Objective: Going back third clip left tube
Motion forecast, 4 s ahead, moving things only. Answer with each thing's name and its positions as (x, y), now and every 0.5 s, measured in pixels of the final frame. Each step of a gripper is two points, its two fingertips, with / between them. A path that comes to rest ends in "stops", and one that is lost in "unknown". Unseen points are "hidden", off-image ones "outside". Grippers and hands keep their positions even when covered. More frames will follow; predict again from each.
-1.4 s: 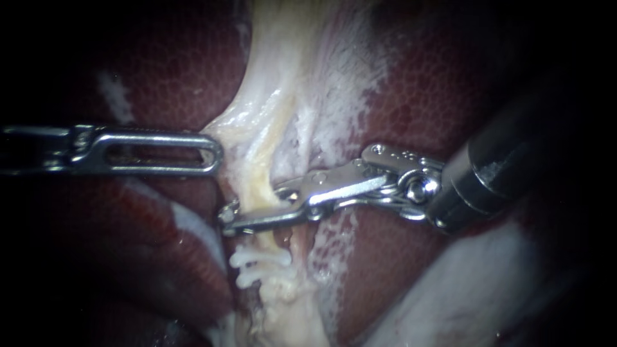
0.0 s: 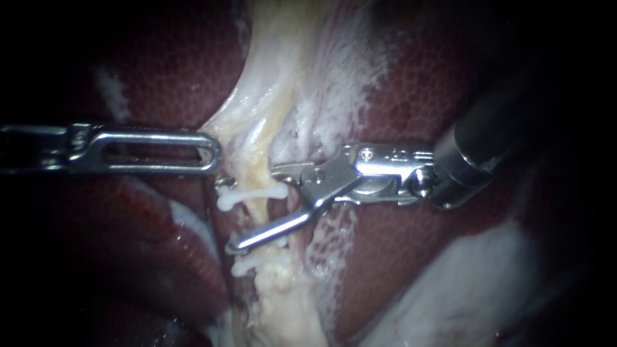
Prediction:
white surgical clip: (252, 196) (256, 195) (257, 197) (257, 203) (258, 203) (262, 202) (279, 203) (289, 203) (290, 203)
white surgical clip: (259, 246) (261, 246) (261, 248) (261, 252) (262, 252) (265, 252) (275, 252) (282, 253) (282, 253)
white surgical clip: (260, 262) (263, 262) (264, 266) (265, 269) (266, 269) (269, 269) (277, 270) (283, 270) (283, 270)
pale yellow tissue duct: (255, 176) (257, 177) (259, 180) (259, 183) (260, 183) (265, 183) (280, 184) (289, 185) (290, 185)
left gripper: (221, 156)/(217, 150) (220, 156)/(216, 150) (220, 156)/(216, 150) (219, 156)/(215, 150) (221, 156)/(217, 150) (226, 155)/(222, 149) (247, 159)/(243, 154) (261, 163)/(258, 157) (263, 164)/(259, 158)
right gripper: (216, 182)/(228, 250) (216, 184)/(231, 250) (273, 170)/(281, 236) (350, 158)/(364, 225) (379, 150)/(392, 219) (380, 156)/(393, 227) stops

